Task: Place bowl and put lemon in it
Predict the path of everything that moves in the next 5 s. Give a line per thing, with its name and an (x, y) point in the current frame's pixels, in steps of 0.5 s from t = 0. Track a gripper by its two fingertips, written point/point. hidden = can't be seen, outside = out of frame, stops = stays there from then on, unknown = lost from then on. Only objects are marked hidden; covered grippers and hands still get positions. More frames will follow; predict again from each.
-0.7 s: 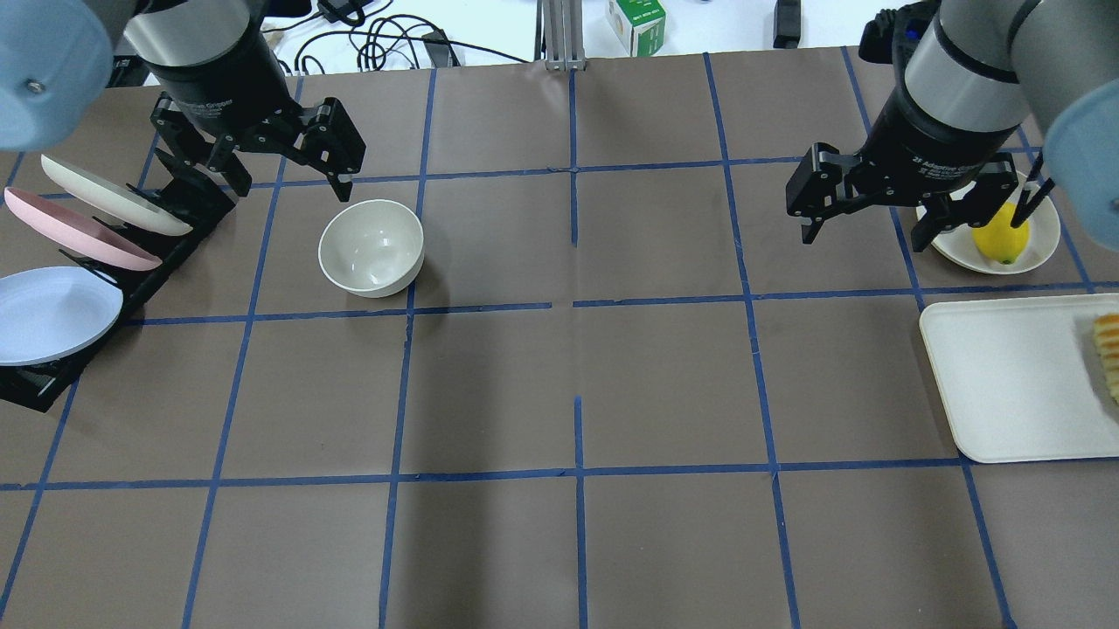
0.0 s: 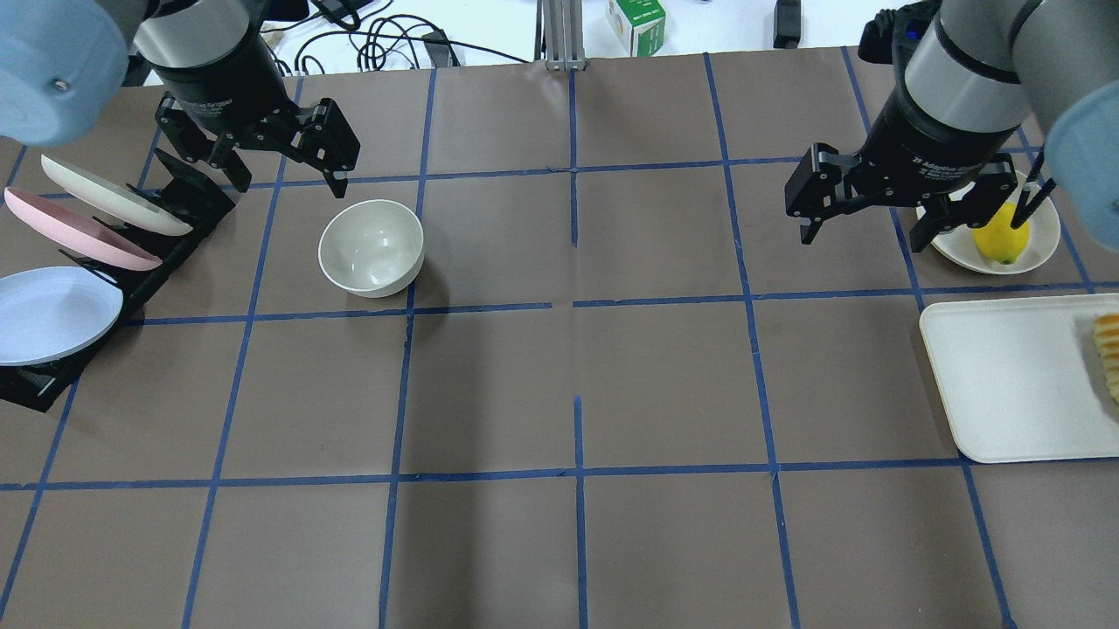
white bowl: (371, 248) (371, 248) (371, 248) (372, 247) (379, 244) (385, 240) (463, 240) (549, 245) (573, 272) (572, 283) (566, 287)
yellow lemon: (1000, 232) (1000, 232) (1000, 232) (1000, 232) (1000, 232) (1000, 232) (1000, 232) (1001, 233) (1006, 234) (982, 219) (905, 208)
robot's left gripper: (251, 186)/(339, 191) (282, 186)/(352, 188) (293, 219)/(353, 222) (310, 249)/(365, 251) (337, 254)/(361, 254) (347, 248)/(347, 248) (395, 236)/(395, 236) (508, 261)/(508, 261) (532, 287)/(532, 287) (515, 292)/(520, 291) (464, 259)/(523, 246)
robot's right gripper: (808, 237)/(908, 244) (808, 237)/(908, 243) (850, 233)/(948, 236) (955, 202)/(1048, 197) (1013, 205)/(1094, 195) (1003, 235)/(1073, 228) (994, 232)/(1061, 225) (972, 235)/(1033, 231) (981, 231)/(1022, 228) (984, 218)/(1028, 216) (885, 201)/(935, 203)

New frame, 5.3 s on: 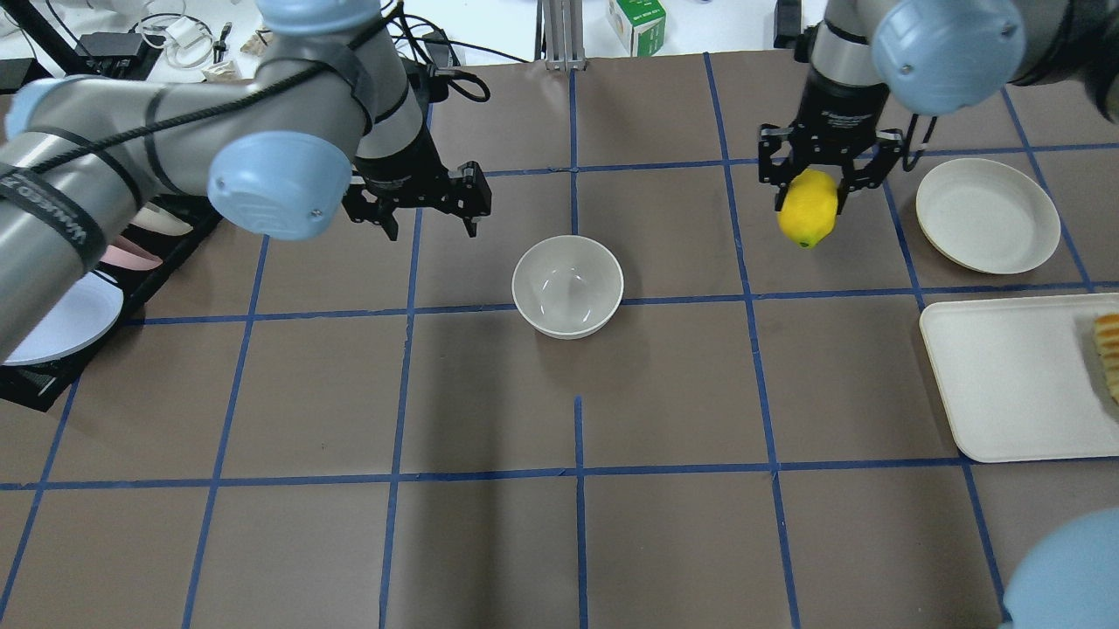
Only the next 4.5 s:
yellow lemon: (808, 208) (696, 231) (620, 254) (584, 276) (568, 295) stops
robot's left gripper: (398, 234)/(469, 230) (293, 211)/(377, 221) (256, 206)/(341, 204) (249, 205)/(338, 205) (251, 212)/(339, 213) stops
robot's right gripper: (781, 207)/(833, 210) (660, 230)/(709, 230) (595, 255)/(641, 252) (553, 275)/(596, 270) (548, 297)/(589, 291) (541, 283)/(600, 275) (576, 253)/(644, 248) (658, 216)/(734, 217) (689, 199)/(774, 202) (727, 182)/(816, 183)

